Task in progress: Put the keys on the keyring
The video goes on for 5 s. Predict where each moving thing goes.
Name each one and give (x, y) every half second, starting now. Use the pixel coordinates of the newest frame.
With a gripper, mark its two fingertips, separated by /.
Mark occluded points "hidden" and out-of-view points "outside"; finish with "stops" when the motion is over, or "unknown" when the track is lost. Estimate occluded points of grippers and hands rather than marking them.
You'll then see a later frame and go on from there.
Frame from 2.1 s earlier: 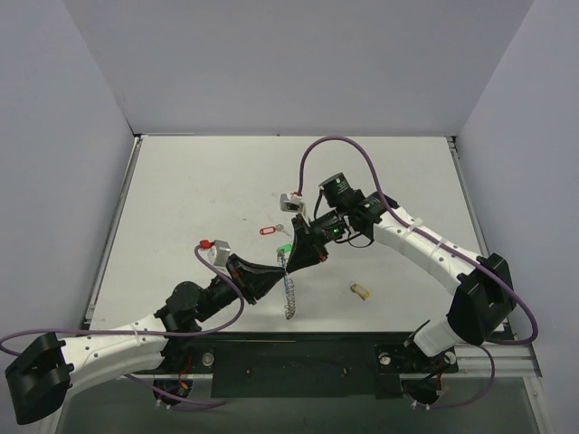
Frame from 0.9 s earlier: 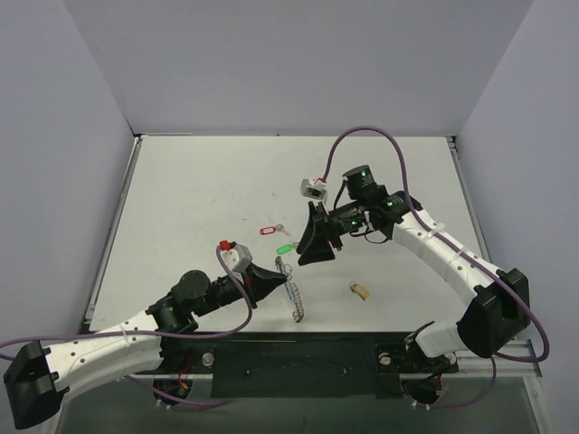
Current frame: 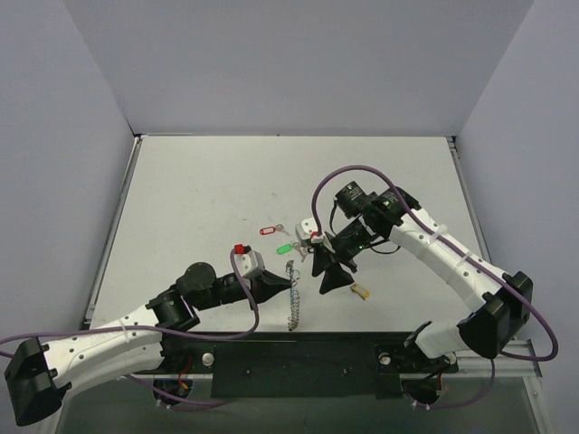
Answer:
robot's left gripper: (291, 283)/(291, 283) (295, 288)/(295, 288) (296, 289)/(296, 289) (292, 292)/(292, 292) (290, 291)/(290, 291) (291, 297)/(291, 297) (294, 300)/(294, 300) (300, 293)/(300, 293) (301, 293)/(301, 293) (300, 293)/(300, 293) (293, 291)/(293, 291)
robot's right gripper: (320, 292)/(313, 277) (312, 294)/(304, 282) (308, 294)/(301, 282) (318, 287)/(310, 274) (340, 285)/(334, 269) (347, 285)/(341, 269) (350, 284)/(345, 268) (352, 282)/(348, 266) (354, 284)/(349, 268) (356, 286)/(350, 269) (361, 289)/(357, 272)

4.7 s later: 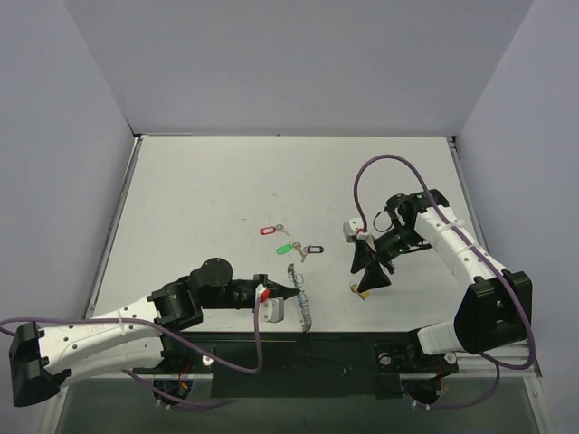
metal key holder with rings: (300, 297) (287, 295) (281, 293) stops
key with blue tag: (301, 297) (289, 293) (283, 290) (282, 290) stops
robot's left gripper: (299, 292)/(299, 292) (285, 287)/(285, 287) (279, 285)/(279, 285) stops
robot's right gripper: (358, 290)/(352, 273) (357, 279)/(360, 266) (350, 277)/(357, 270) (352, 285)/(359, 280) (352, 287)/(358, 282) (352, 286)/(356, 282) (352, 286)/(355, 283) (353, 286)/(355, 284) stops

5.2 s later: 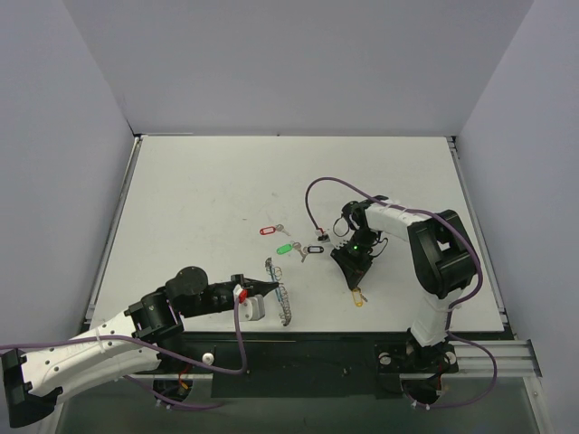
metal key holder with rings: (279, 290) (280, 290) (279, 291) (279, 291) (279, 291) (280, 292) (280, 291) (279, 288) (278, 278) (278, 262) (281, 271)
key with blue tag: (278, 291) (280, 291) (277, 291) (277, 291) (277, 291) (279, 291) (280, 290) (280, 287) (278, 279) (278, 265) (278, 274)
key with yellow tag: (358, 296) (358, 296) (358, 296) (358, 296) (358, 296) (358, 296) (359, 296) (357, 284) (350, 253) (339, 250) hidden
robot's left gripper: (278, 284)/(278, 284) (278, 284)/(278, 284) (278, 285)/(278, 285) (278, 285)/(278, 285) (278, 285)/(278, 285) (278, 285)/(278, 285) (278, 285)/(278, 285) (278, 284)/(278, 284) (276, 272)/(276, 272) (271, 248)/(271, 248) (278, 263)/(278, 263)
robot's right gripper: (351, 289)/(353, 287) (351, 289)/(354, 287) (353, 288)/(355, 286) (354, 288)/(356, 286) (354, 288)/(357, 286) (355, 288)/(357, 286) (354, 288)/(356, 287) (355, 287)/(356, 286) (354, 244)/(354, 242) (337, 247)/(336, 244) (304, 252)/(304, 249)

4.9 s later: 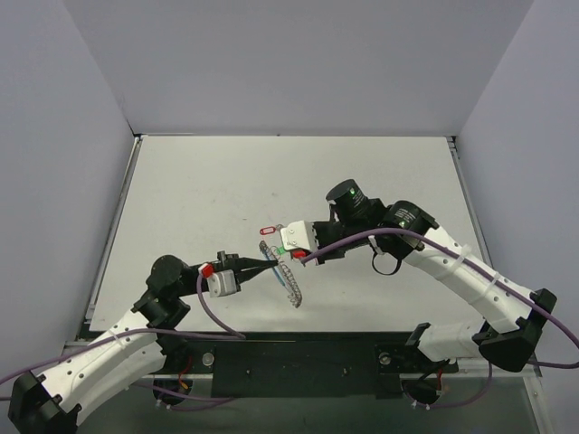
robot's right gripper: (305, 252)/(304, 249) (297, 260)/(296, 257) (293, 264)/(292, 261) (292, 267)/(291, 264) (290, 266)/(289, 262) (289, 267)/(288, 264) stops

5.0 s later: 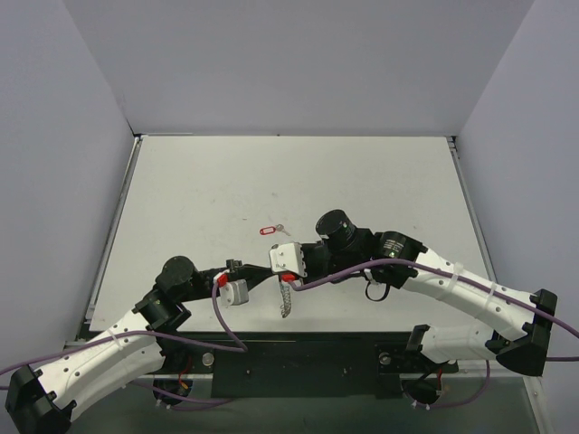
metal key holder with rings: (282, 279) (283, 279) (283, 279) (283, 276) (278, 271) (273, 267) (272, 267) (273, 267) (273, 268) (273, 268) (291, 272)
key with blue tag: (281, 280) (280, 280) (278, 280) (283, 279) (277, 275) (271, 271) (271, 270) (269, 270) (269, 271) (271, 272) (286, 274)
key with yellow tag: hidden hidden hidden (289, 271) (284, 267) (279, 263) (275, 265) (276, 266) (275, 267) (276, 267) (294, 269)
robot's left gripper: (280, 270)/(280, 270) (281, 270)/(281, 270) (281, 271)/(281, 271) (280, 270)/(280, 270) (277, 262)/(277, 262) (269, 254)/(269, 254) (268, 254)/(268, 254) (270, 254)/(270, 254) (270, 255)/(270, 255) (270, 255)/(270, 255) (269, 255)/(272, 261)
robot's right gripper: (287, 270)/(286, 266) (287, 270)/(286, 266) (287, 269)/(287, 266) (288, 263)/(288, 260) (278, 256)/(279, 254) (272, 253)/(273, 250) (278, 242)/(282, 230) (284, 258)/(282, 239) (276, 262)/(274, 251) (273, 259)/(273, 256) (281, 260)/(280, 257)

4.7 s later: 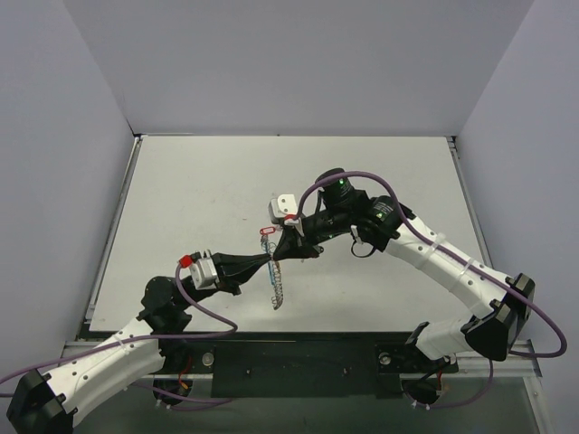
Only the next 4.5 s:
metal key holder with rings: (273, 269) (306, 275) (329, 277) (333, 272) (335, 271) (335, 271) (327, 276) (320, 280) (321, 269) (322, 259)
key with blue tag: (271, 272) (299, 276) (318, 277) (325, 273) (328, 273) (328, 274) (319, 279) (313, 283) (316, 273) (319, 263)
key with yellow tag: (276, 268) (309, 270) (332, 270) (339, 265) (338, 265) (337, 265) (331, 271) (323, 277) (324, 267) (326, 256)
robot's left gripper: (270, 256)/(270, 256) (266, 246)/(275, 266) (296, 260)/(304, 284) (321, 263)/(326, 275) (330, 257)/(333, 263) (332, 259)/(334, 262) (335, 262)/(335, 262) (318, 270)/(318, 270) (318, 260)/(318, 260) (321, 248)/(321, 248)
robot's right gripper: (273, 258)/(273, 255) (300, 263)/(299, 260) (333, 265)/(331, 262) (337, 259)/(336, 256) (336, 260)/(335, 257) (336, 261)/(335, 258) (337, 262)/(336, 259) (338, 255)/(334, 242) (331, 261)/(325, 248) (332, 262)/(328, 252)

